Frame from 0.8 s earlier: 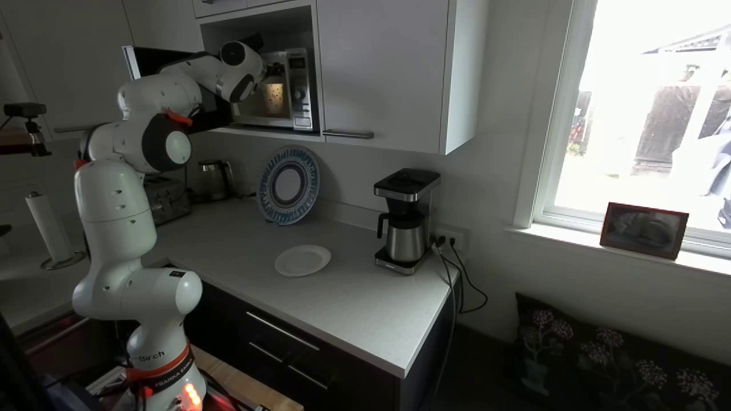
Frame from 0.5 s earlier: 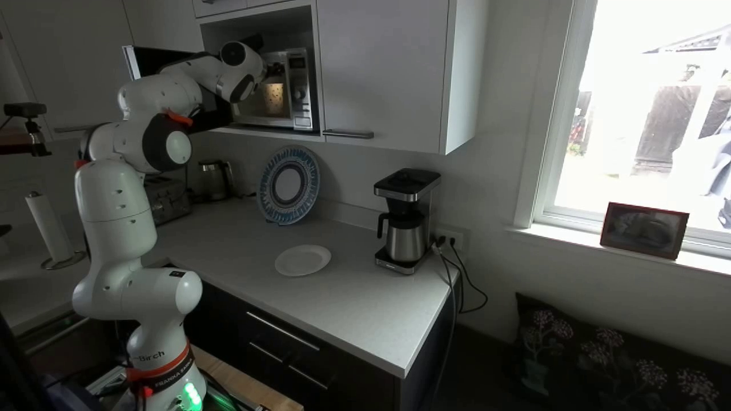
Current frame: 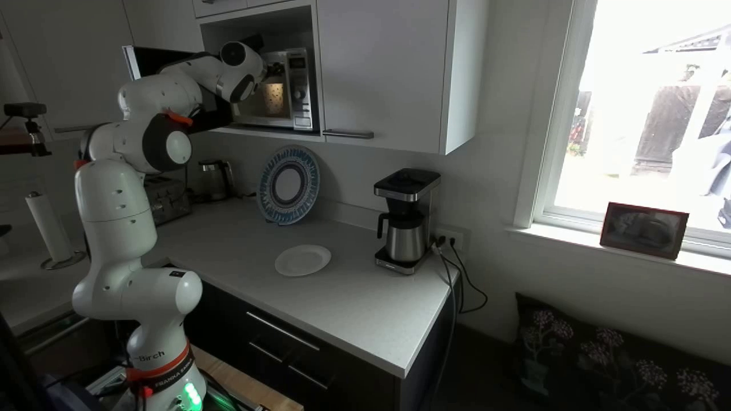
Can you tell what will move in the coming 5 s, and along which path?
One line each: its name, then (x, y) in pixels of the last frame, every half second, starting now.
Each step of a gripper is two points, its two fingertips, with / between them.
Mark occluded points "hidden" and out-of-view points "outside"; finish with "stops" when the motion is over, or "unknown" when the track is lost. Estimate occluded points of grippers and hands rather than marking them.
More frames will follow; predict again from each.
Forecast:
gripper: (260, 82)/(280, 75) (260, 82)/(280, 75) (260, 82)/(280, 75) (256, 83)/(275, 75) (257, 83)/(276, 74) (262, 84)/(281, 74) (252, 84)/(272, 73) (249, 92)/(269, 80) stops

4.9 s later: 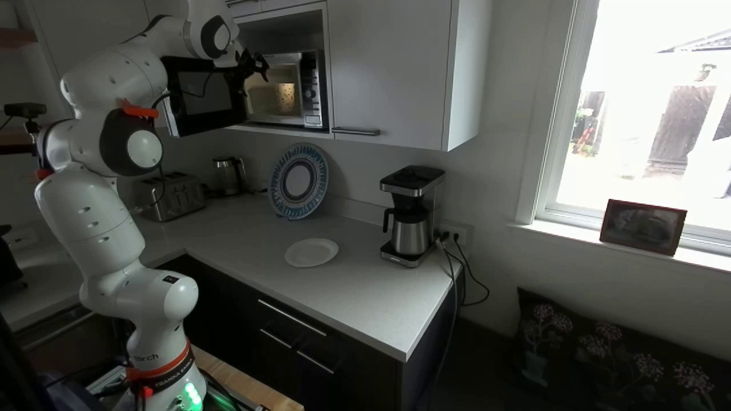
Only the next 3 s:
gripper: (248, 96)/(266, 82) (252, 97)/(266, 81) (259, 92)/(267, 75) (256, 91)/(262, 77) (256, 91)/(260, 77) (260, 88)/(254, 79) (267, 79)/(254, 78)

